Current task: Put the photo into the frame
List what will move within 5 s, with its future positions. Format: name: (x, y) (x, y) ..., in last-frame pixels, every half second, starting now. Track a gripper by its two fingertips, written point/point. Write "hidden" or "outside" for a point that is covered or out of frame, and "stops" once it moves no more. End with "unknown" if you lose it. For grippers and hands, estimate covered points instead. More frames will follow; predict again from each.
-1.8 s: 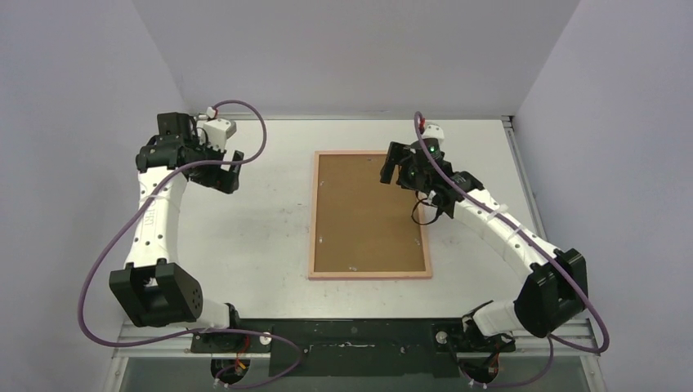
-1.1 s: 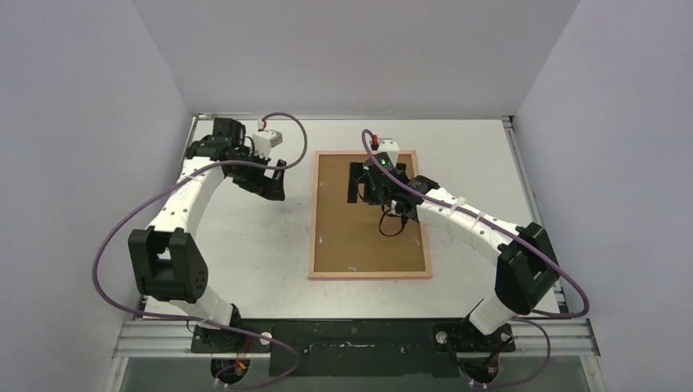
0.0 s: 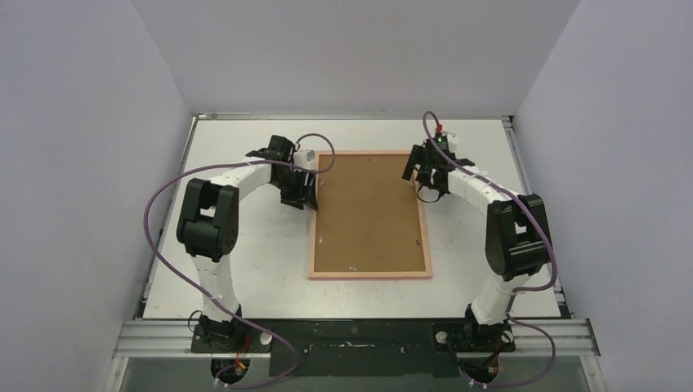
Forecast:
wooden picture frame with brown backing: (368, 214) (368, 214) (368, 214) (368, 215) (362, 217) (360, 218) (360, 219) (354, 226) (346, 232) stops
robot's left gripper: (305, 208)/(317, 208) (307, 210)/(314, 210) (311, 210)/(314, 211) (303, 218)/(305, 218) (292, 214)/(297, 214) (296, 203)/(305, 202) (304, 205)/(309, 204) (300, 219)/(302, 219) (284, 216)/(288, 215) stops
robot's right gripper: (407, 177)/(436, 186) (406, 197)/(434, 206) (405, 201)/(432, 210) (396, 214)/(423, 222) (391, 212)/(419, 220) (394, 191)/(420, 198) (391, 192)/(416, 199) (382, 195)/(408, 201) (373, 201)/(399, 207) (340, 187)/(367, 193) (305, 196)/(330, 203)

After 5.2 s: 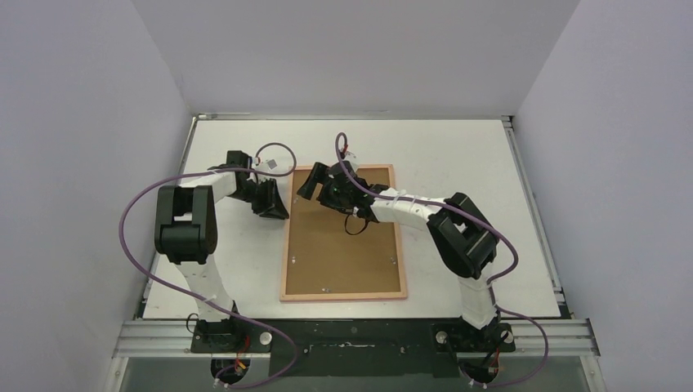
robot's right gripper: (299, 193)/(322, 201) (293, 195)/(317, 204) (294, 200)/(318, 208) (291, 198)/(314, 206) (285, 193)/(307, 202) (281, 191)/(303, 200) (280, 190)/(301, 200) (278, 190)/(300, 202) stops

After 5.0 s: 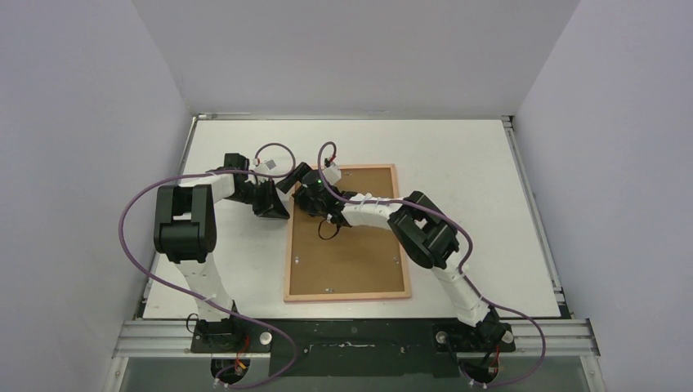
robot's left gripper: (289, 216)/(290, 216) (289, 216)/(290, 216) (289, 216)/(290, 216) (289, 216)/(290, 216) (289, 216)/(290, 216) (289, 216)/(290, 216) (290, 216)/(290, 216) (290, 216)/(290, 216) (287, 217)/(287, 216) (282, 224)/(287, 223) (285, 240)/(289, 238)
robot's right gripper: (277, 186)/(296, 201) (283, 192)/(303, 206) (286, 195)/(307, 208) (279, 189)/(300, 202) (278, 187)/(299, 201) (278, 186)/(298, 202) (277, 185)/(297, 202) (276, 184)/(296, 201) (291, 208)/(314, 218) (291, 238)/(314, 239) (292, 252)/(317, 246)

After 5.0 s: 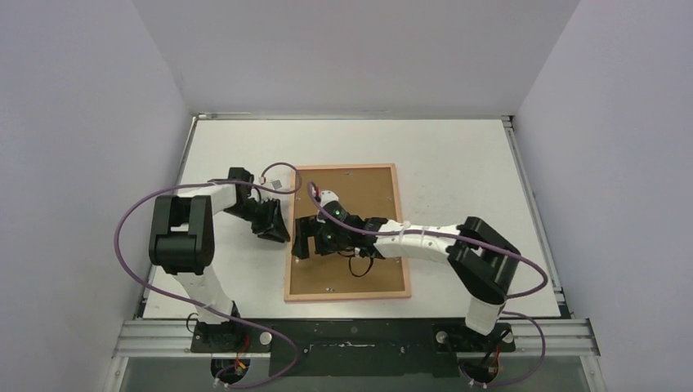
wooden picture frame with brown backing: (346, 233) (348, 232) (350, 227) (350, 219) (350, 211) stops
robot's left gripper: (285, 240)/(290, 238) (290, 237)/(293, 236) (293, 233)/(295, 232) (294, 220)/(296, 219) (293, 214)/(297, 212) (293, 223)/(296, 222) stops
robot's right gripper: (294, 250)/(320, 244) (382, 208)/(411, 213) (384, 221)/(412, 227) (378, 201)/(404, 210) (377, 188)/(403, 196) (315, 230)/(342, 225) (290, 237)/(316, 231) (284, 241)/(309, 235) (279, 240)/(304, 234) (275, 239)/(300, 233) (290, 238)/(314, 233)

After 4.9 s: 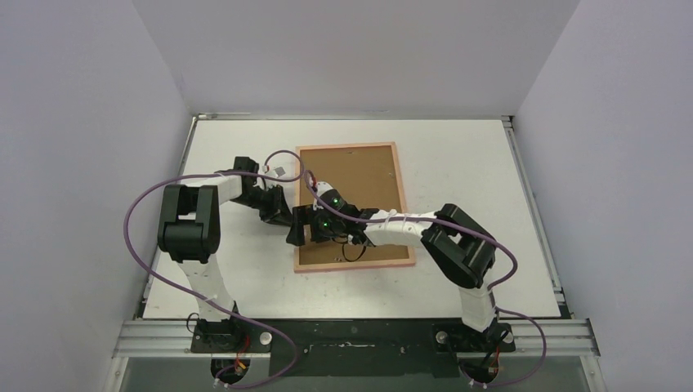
robot's left gripper: (295, 224)/(296, 224) (295, 224)/(296, 224) (295, 224)/(296, 224) (295, 224)/(296, 224) (295, 224)/(296, 224) (295, 224)/(296, 224) (295, 224)/(296, 223) (294, 224)/(295, 223) (283, 217)/(288, 214) (220, 202)/(235, 190) (216, 210)/(232, 198)
robot's right gripper: (288, 239)/(312, 234) (290, 235)/(314, 231) (284, 237)/(307, 232) (281, 235)/(304, 232) (280, 234)/(304, 231) (279, 231)/(303, 230) (277, 230)/(301, 230) (276, 229)/(301, 229) (286, 215)/(314, 211) (285, 201)/(312, 194) (288, 201)/(312, 193)

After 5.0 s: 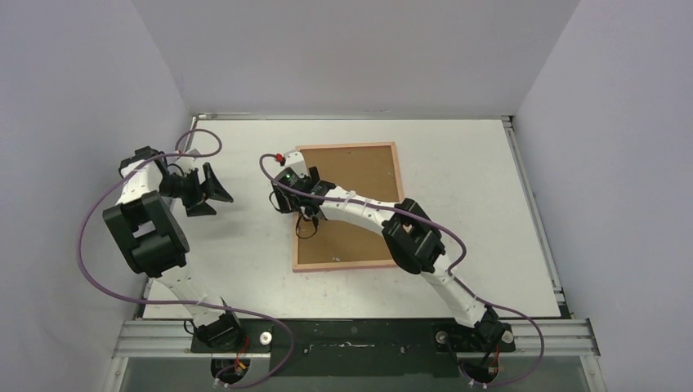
wooden picture frame with brown backing: (350, 207) (350, 207) (354, 211) (358, 239) (358, 237) (358, 237) (358, 236) (354, 229) (351, 222) stops
robot's left gripper: (217, 211)/(232, 200) (218, 212)/(233, 201) (220, 216)/(234, 205) (237, 217)/(252, 208) (267, 208)/(277, 204) (276, 209)/(284, 207) (283, 213)/(287, 212) (279, 222)/(281, 222) (277, 236)/(284, 236) (272, 223)/(279, 221) (279, 225)/(281, 224)
robot's right gripper: (288, 201)/(311, 193) (294, 202)/(302, 198) (299, 218)/(304, 214) (321, 279)/(323, 272) (329, 251)/(352, 229) (409, 243)/(439, 253) (412, 241)/(437, 257) (405, 216)/(431, 228) (396, 189)/(422, 198) (386, 169)/(413, 178) (311, 193)/(338, 195)

